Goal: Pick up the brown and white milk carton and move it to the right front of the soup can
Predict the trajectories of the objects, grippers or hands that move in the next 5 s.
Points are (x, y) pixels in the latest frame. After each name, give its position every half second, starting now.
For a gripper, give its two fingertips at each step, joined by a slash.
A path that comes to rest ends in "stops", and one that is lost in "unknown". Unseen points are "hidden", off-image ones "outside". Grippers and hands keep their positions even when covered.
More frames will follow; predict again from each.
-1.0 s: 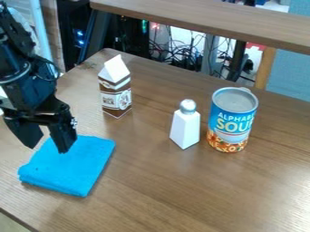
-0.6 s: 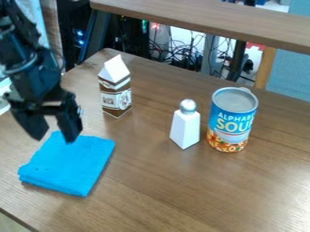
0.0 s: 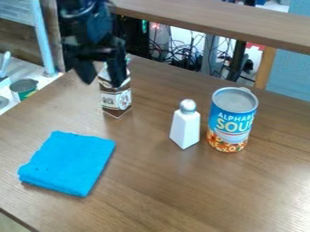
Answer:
brown and white milk carton: (115, 89) (115, 89) (117, 89) (121, 91) (119, 92) (137, 61) (188, 84) (266, 154) (302, 201) (290, 211) (286, 219)
black robot gripper: (89, 83)/(117, 87) (105, 52)/(130, 60) (105, 59)/(128, 70) (109, 73)/(131, 86) (105, 75)/(124, 87) (119, 42)/(140, 52) (163, 62)/(188, 73) (247, 128)/(275, 149) (291, 171)/(308, 197) (280, 183)/(308, 217) (275, 190)/(308, 229)

